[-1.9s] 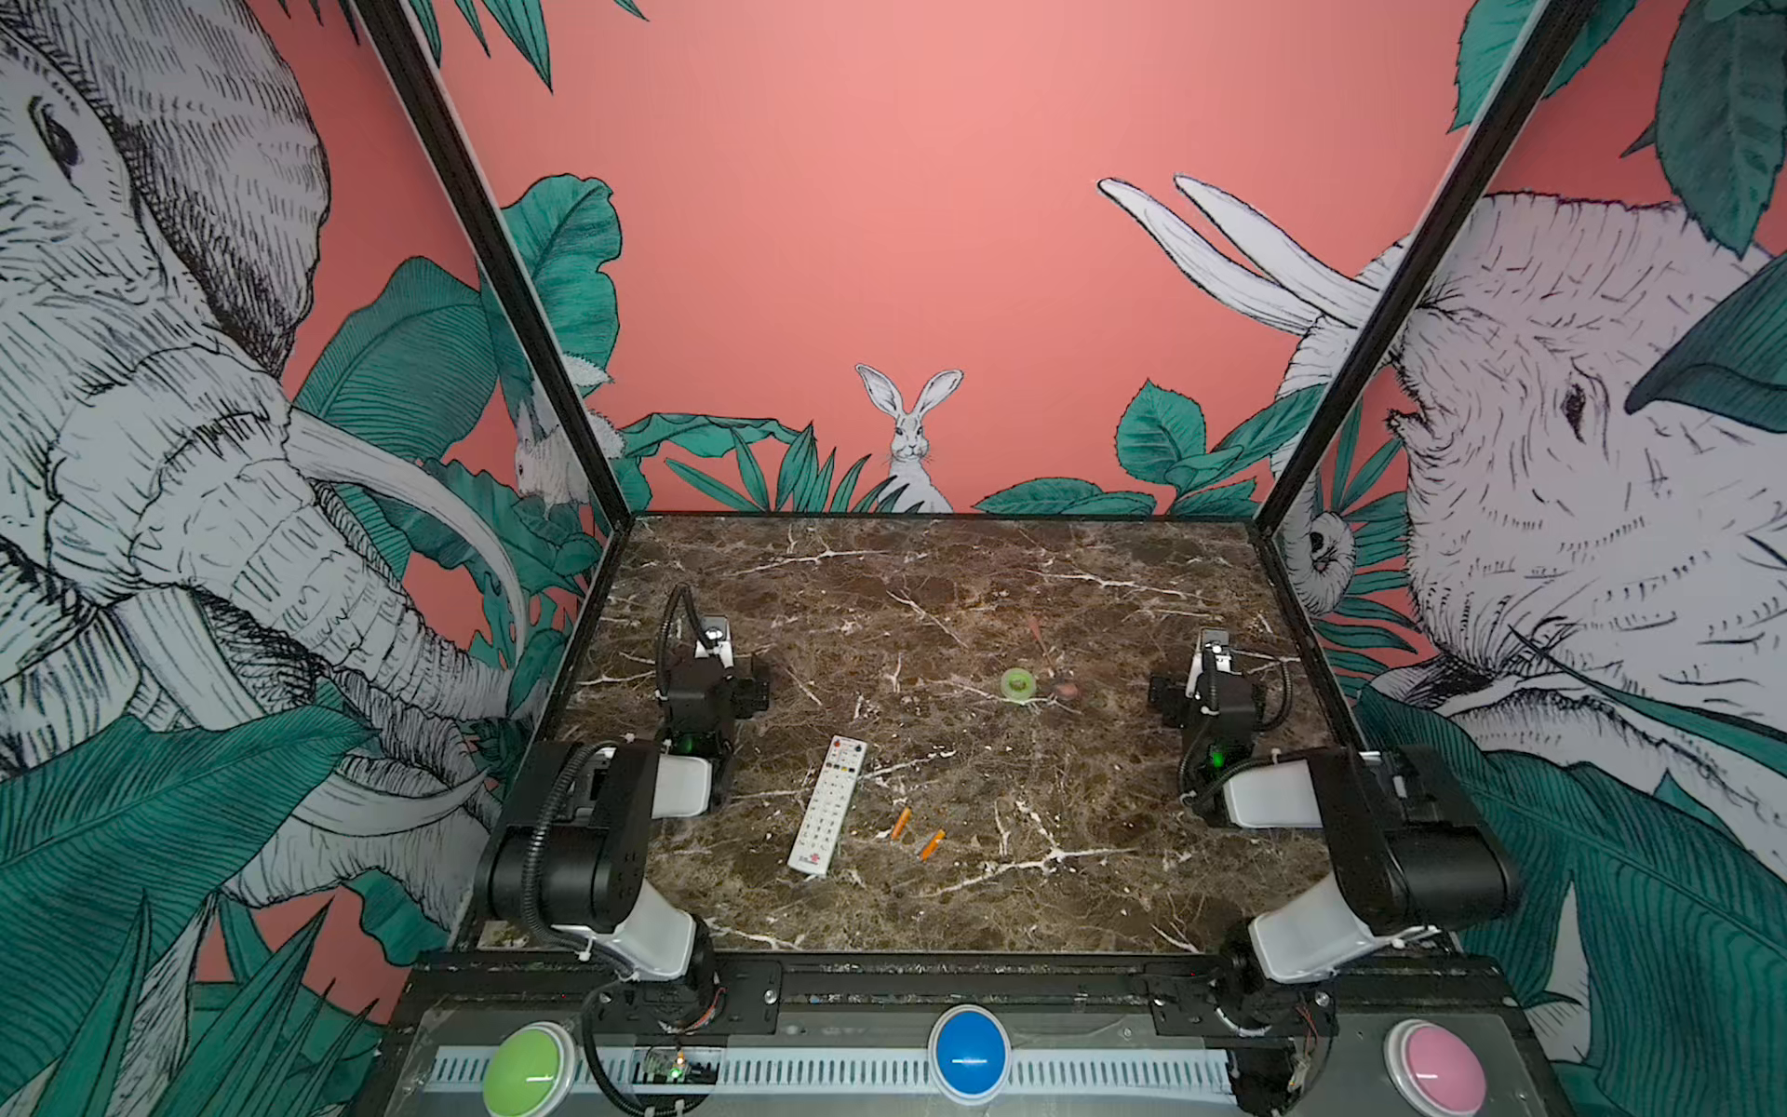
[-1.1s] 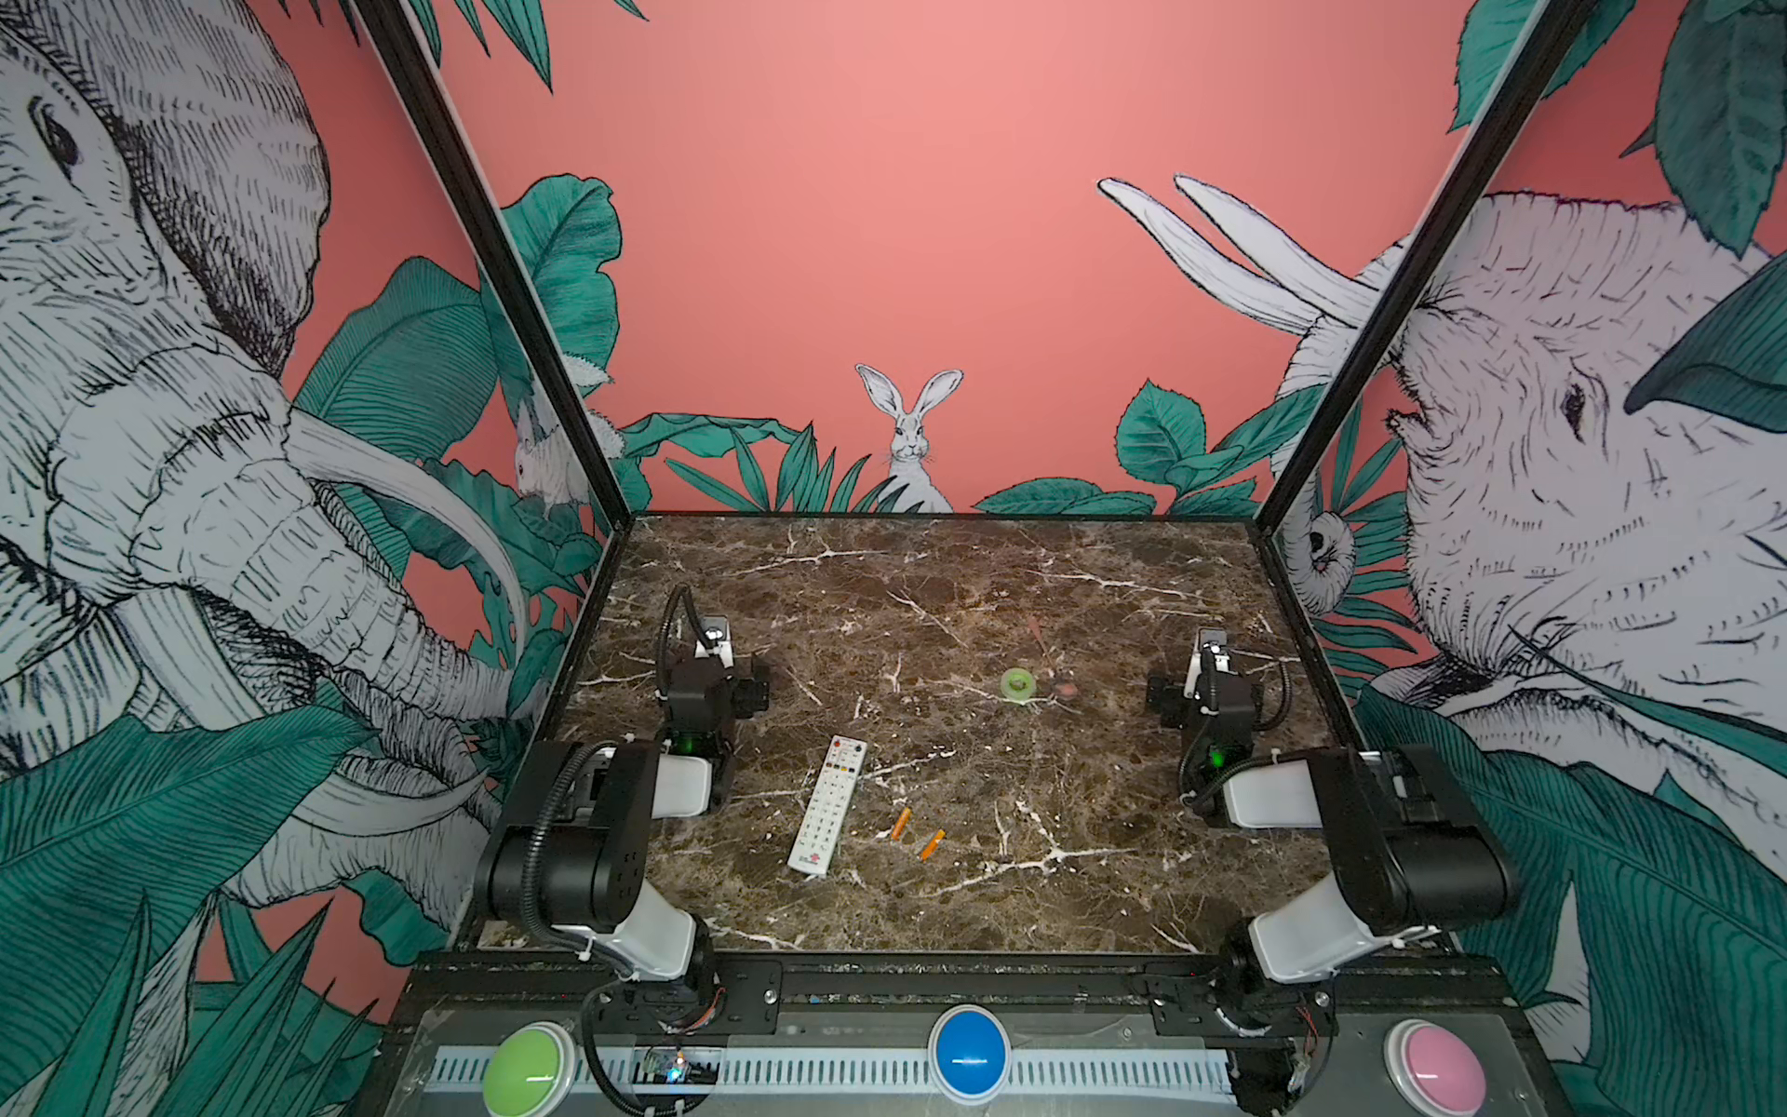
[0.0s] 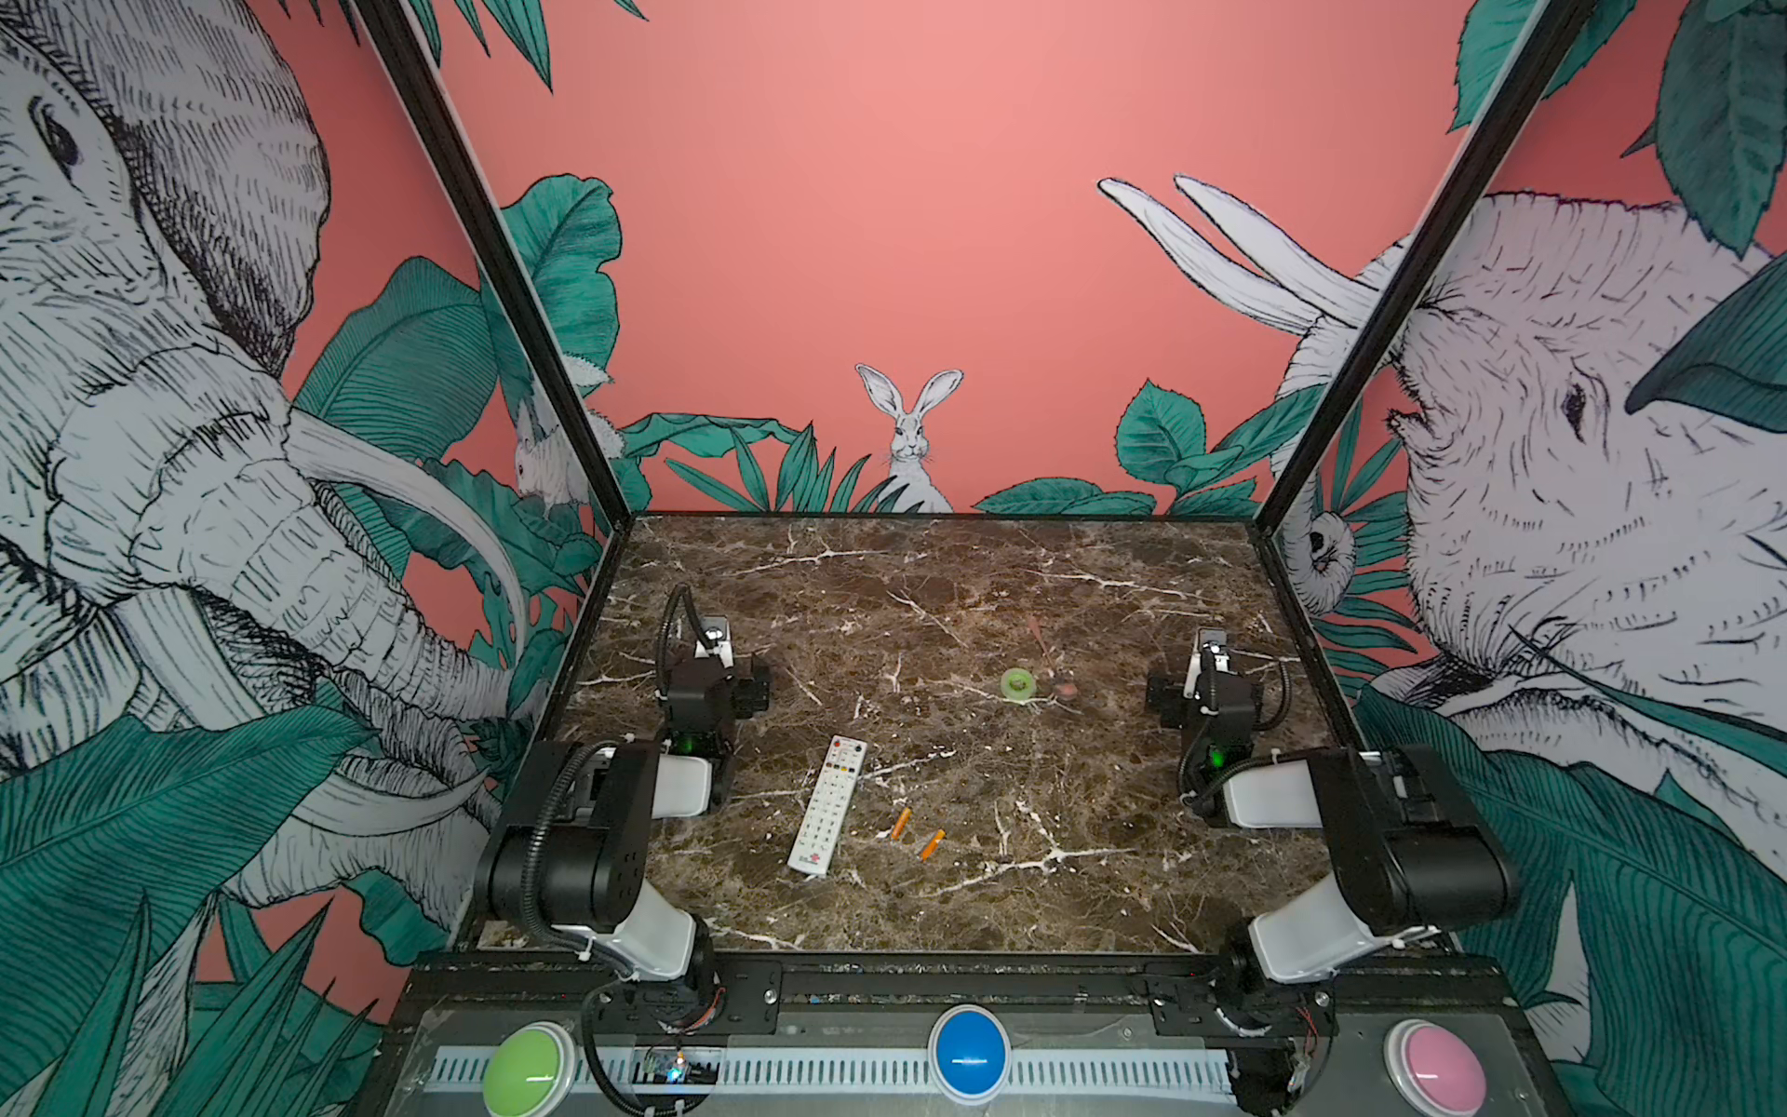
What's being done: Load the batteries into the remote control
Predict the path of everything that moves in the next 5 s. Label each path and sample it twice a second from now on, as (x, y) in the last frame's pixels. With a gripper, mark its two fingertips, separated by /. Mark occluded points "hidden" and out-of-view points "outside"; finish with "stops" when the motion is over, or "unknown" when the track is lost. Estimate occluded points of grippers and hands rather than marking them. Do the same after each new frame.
white remote control: (826, 804) (826, 804) (826, 804) (826, 804) (826, 804) (826, 804) (826, 803) (825, 795) (824, 787) (838, 768) (866, 743)
robot's left gripper: (683, 657)/(750, 657) (676, 650)/(744, 648) (706, 652)/(779, 644) (795, 724)/(865, 733) (806, 753)/(872, 764) (813, 768)/(871, 778) (827, 767)/(867, 772) (823, 768)/(855, 773) (824, 738)/(857, 743) (838, 717)/(871, 723) (866, 693)/(896, 703)
robot's right gripper: (1164, 663)/(1231, 672) (1164, 652)/(1235, 659) (1109, 644)/(1182, 642) (1013, 733)/(1072, 710) (971, 776)/(1022, 741) (964, 781)/(1012, 744) (961, 777)/(1009, 739) (964, 773)/(1011, 734) (959, 780)/(1000, 737) (964, 782)/(998, 731) (962, 788)/(983, 729)

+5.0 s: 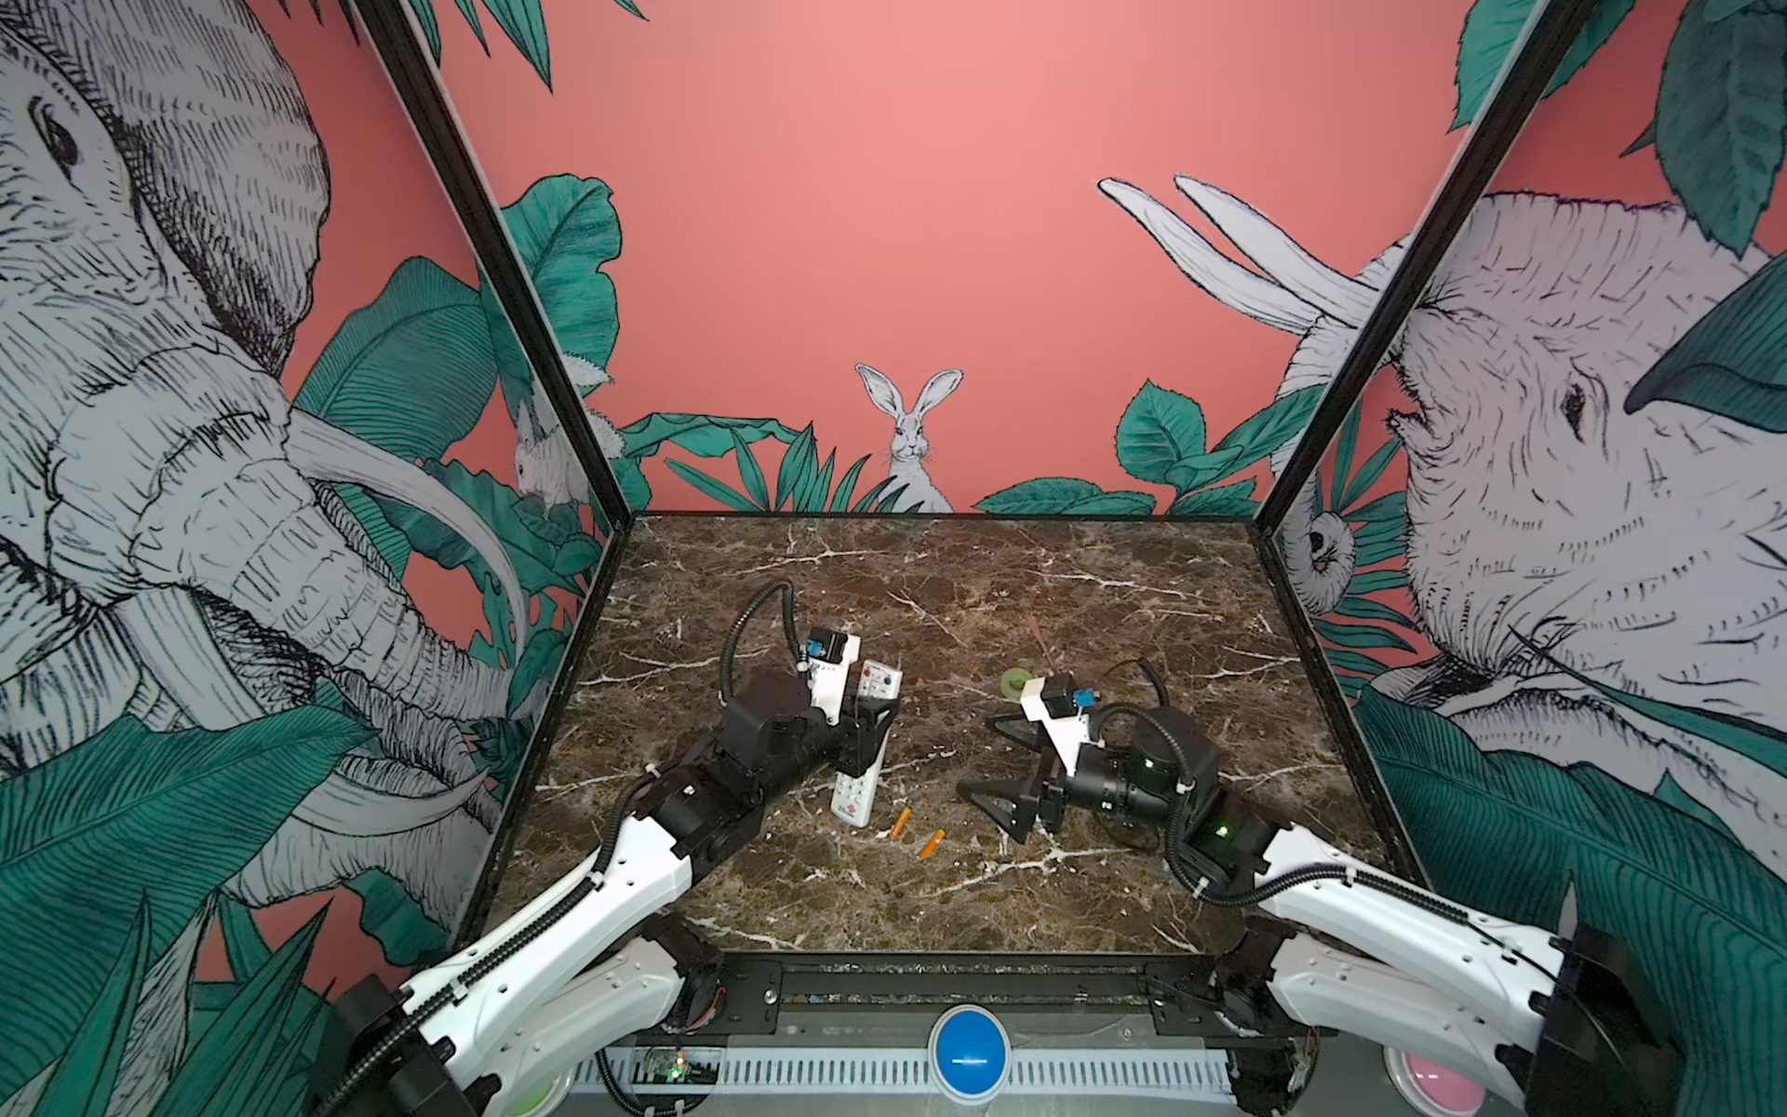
white remote control: (866, 743) (893, 732) (924, 726) (934, 723) (941, 720) (942, 717) (944, 712) (947, 710) stops
robot's left gripper: (866, 693)/(896, 703) (895, 680)/(921, 694) (928, 673)/(945, 694) (943, 670)/(954, 694) (945, 665)/(956, 689) (944, 659)/(955, 683) (944, 653)/(956, 676) (900, 633)/(941, 666) (890, 641)/(933, 657) (914, 640)/(945, 646) (935, 646)/(957, 650)
robot's right gripper: (962, 788)/(983, 729) (965, 786)/(974, 726) (954, 793)/(953, 734) (944, 786)/(936, 728) (938, 789)/(922, 734) (936, 790)/(920, 744) (934, 786)/(924, 759) (938, 771)/(938, 745) (943, 745)/(961, 721) stops

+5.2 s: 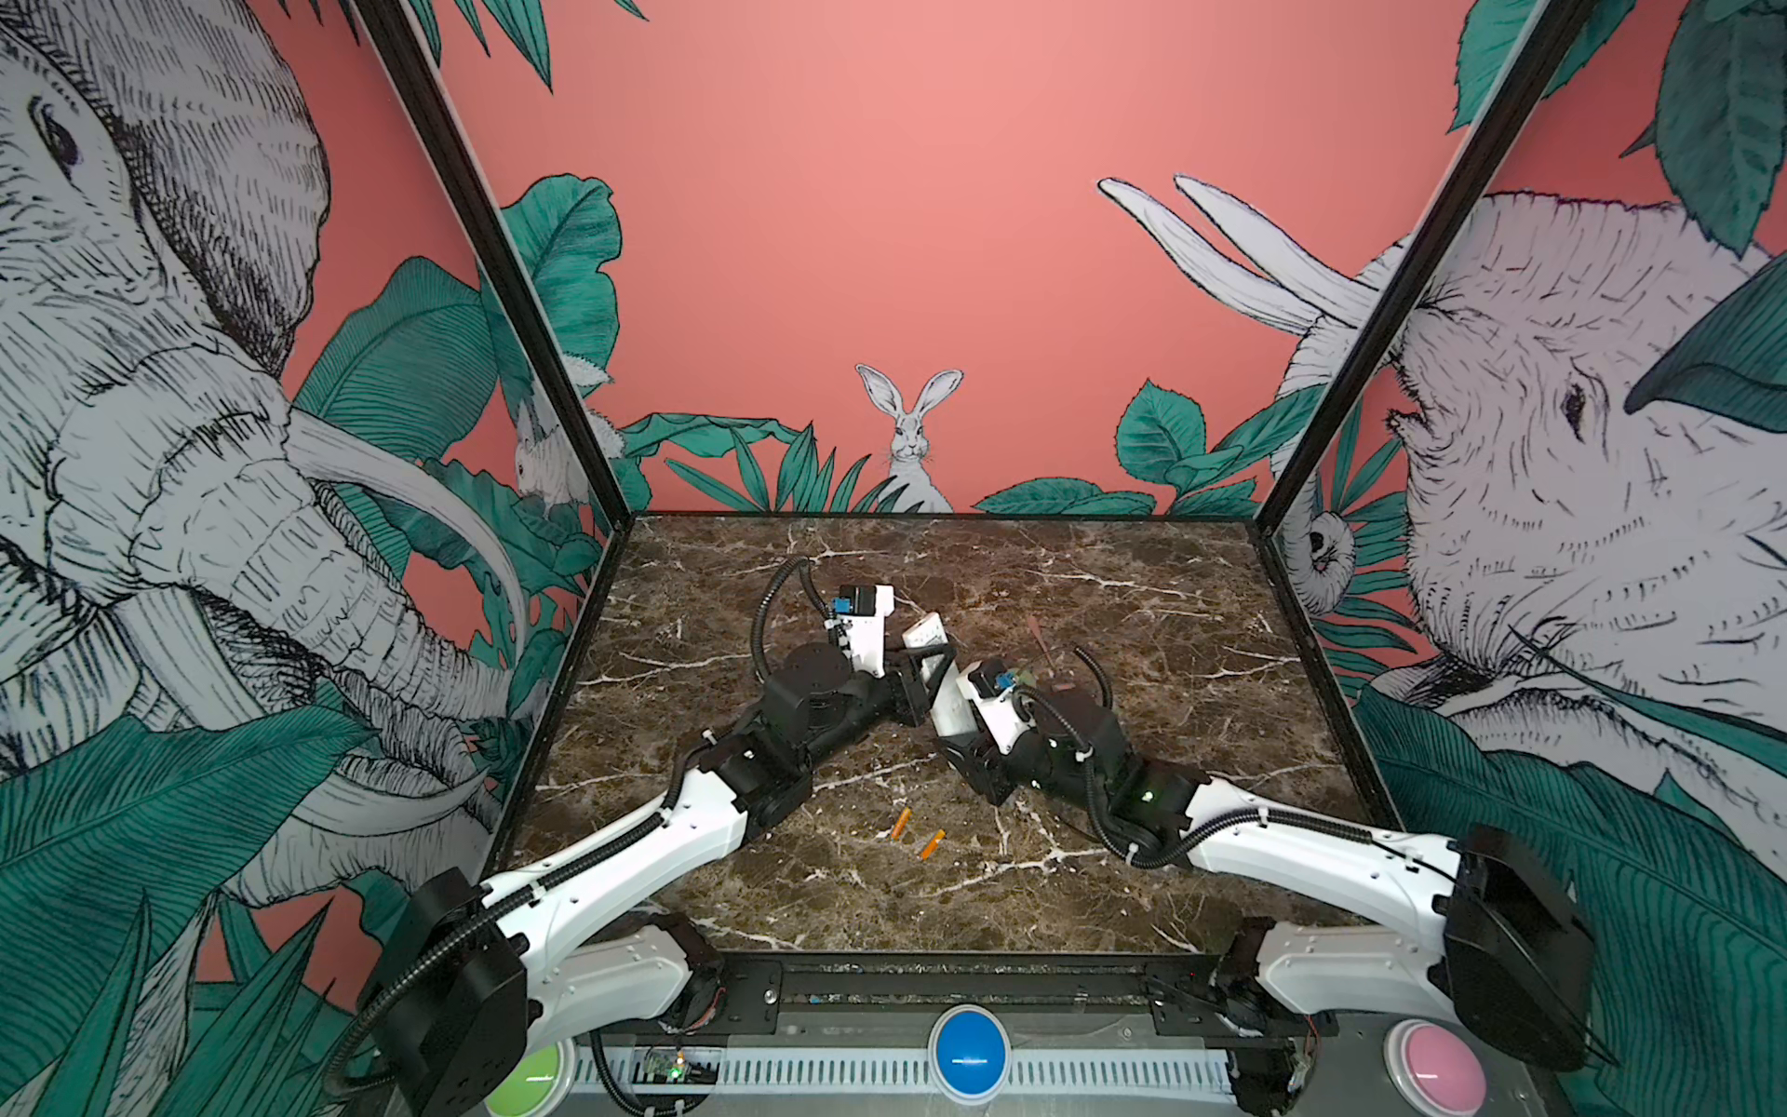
white remote control: (947, 695) (947, 695) (931, 709) (918, 720) (907, 730) (899, 739) (896, 746) stops
robot's left gripper: (939, 646)/(954, 648) (944, 648)/(952, 649) (932, 669)/(942, 670) (910, 669)/(919, 670) (915, 688)/(923, 690) (910, 691)/(917, 694) stops
robot's right gripper: (935, 742)/(956, 720) (934, 742)/(956, 720) (928, 769)/(962, 715) (953, 796)/(977, 727) (958, 821)/(973, 740) (944, 826)/(955, 748) (924, 830)/(926, 764) (909, 829)/(908, 773) stops

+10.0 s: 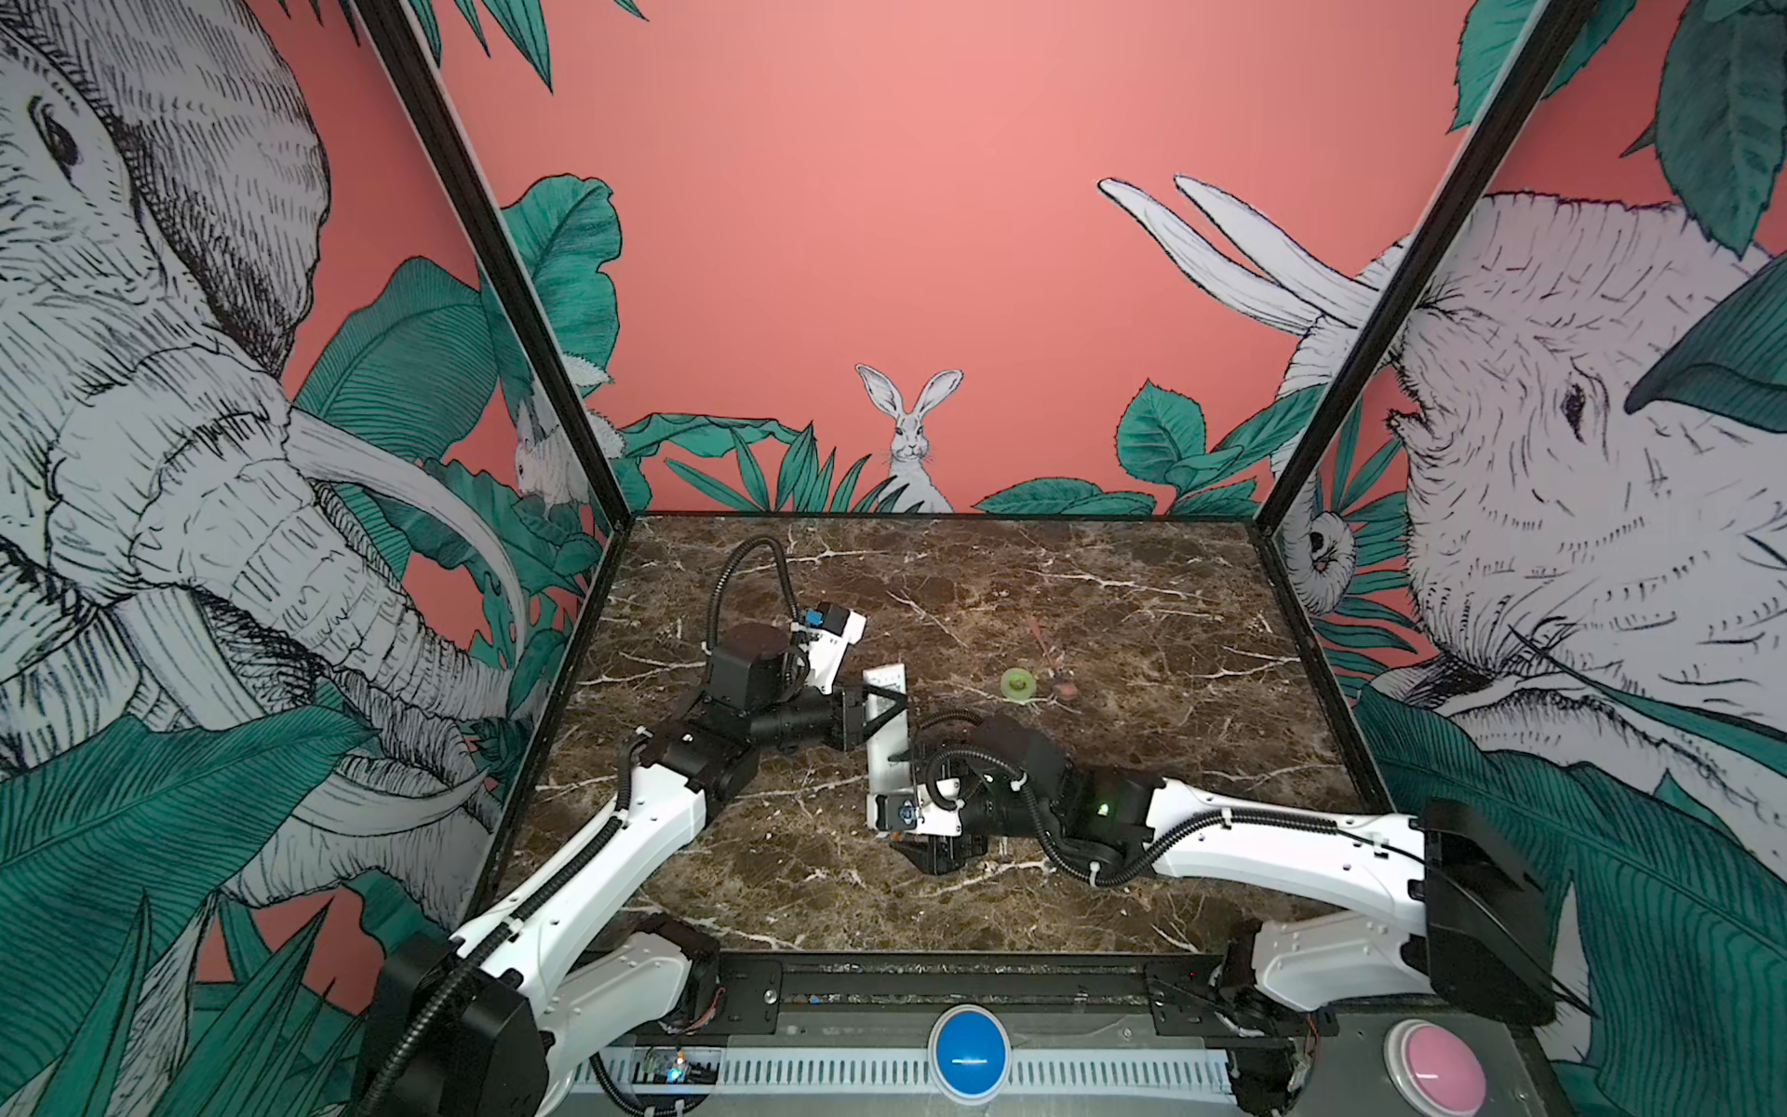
robot's right gripper: (891, 845)/(890, 769) (890, 843)/(889, 774) (889, 830)/(887, 787) (889, 824)/(888, 799) (890, 816)/(889, 803) (896, 846)/(893, 825) (895, 835)/(893, 782) stops

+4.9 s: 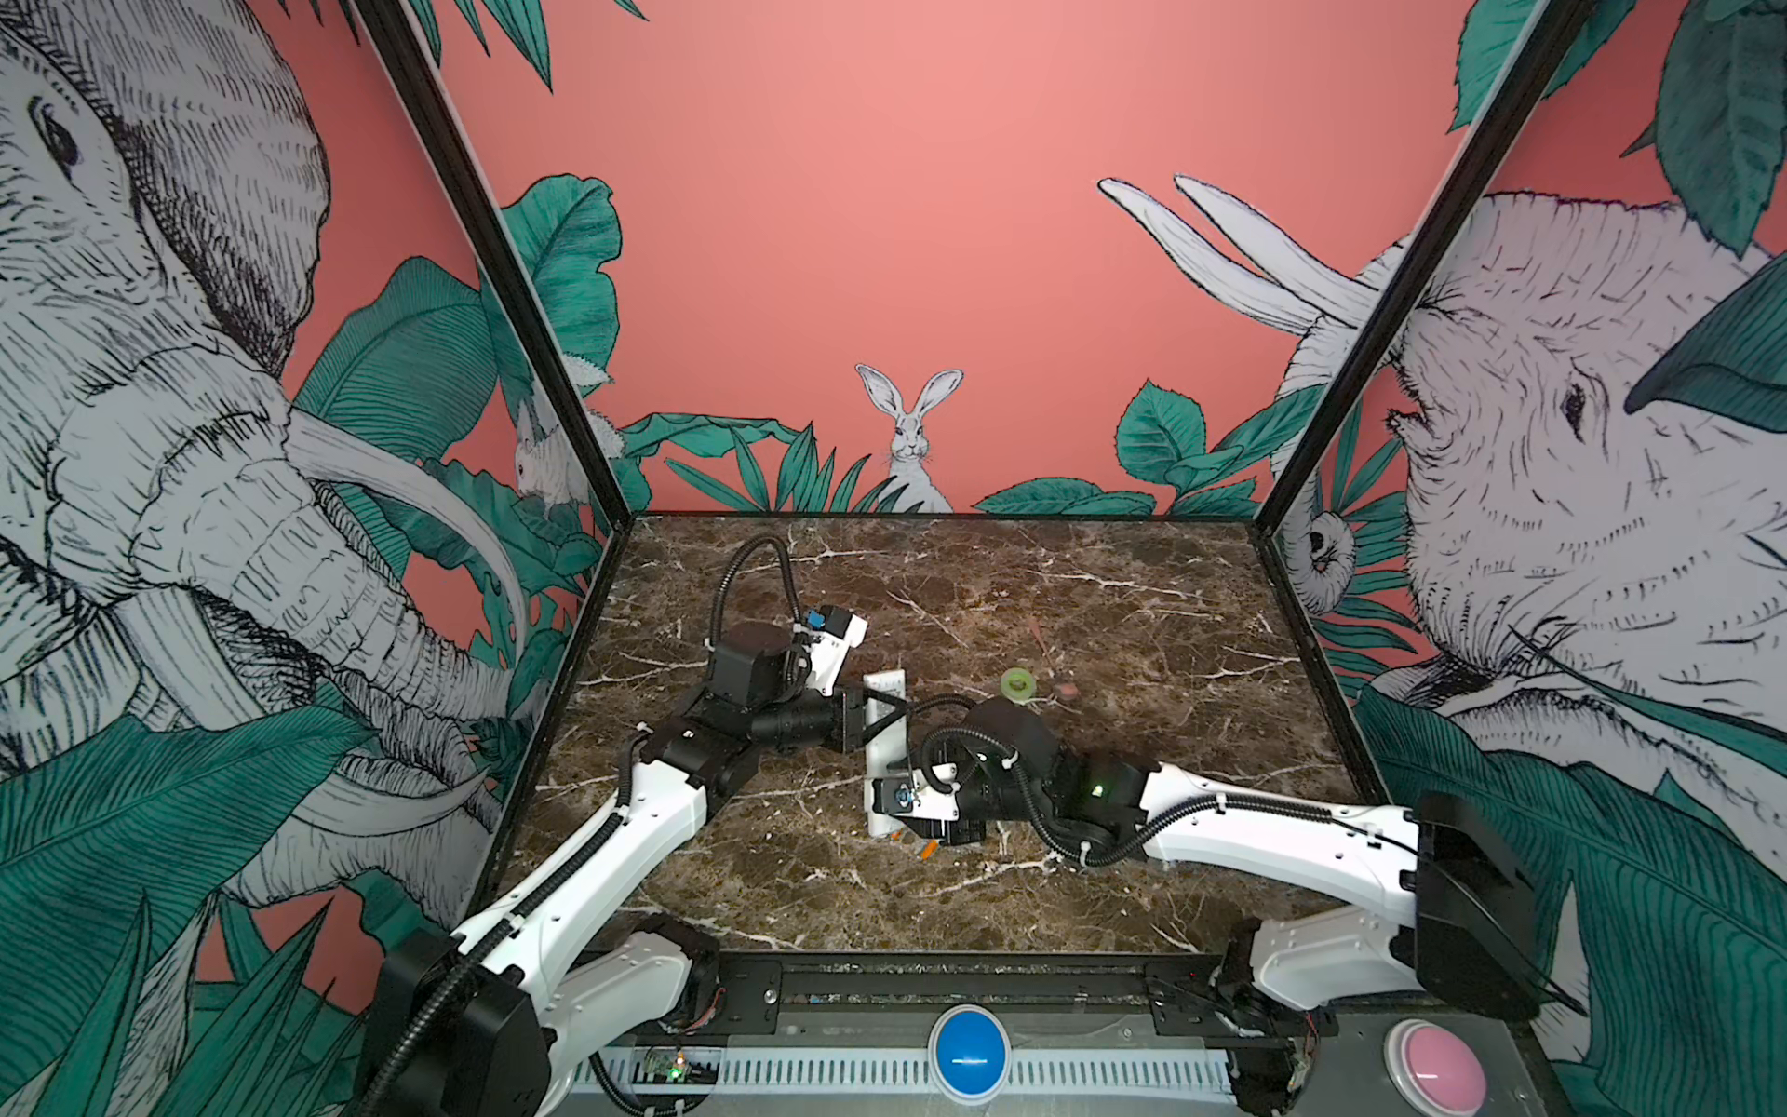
robot's right gripper: (889, 816)/(889, 778) (890, 807)/(889, 790) (891, 802)/(891, 794) (893, 799)/(893, 796) (895, 807)/(894, 793) (897, 814)/(896, 791) (902, 836)/(899, 783) (904, 823)/(913, 755) (909, 735)/(944, 697) (886, 765)/(916, 737) (887, 767)/(910, 746)

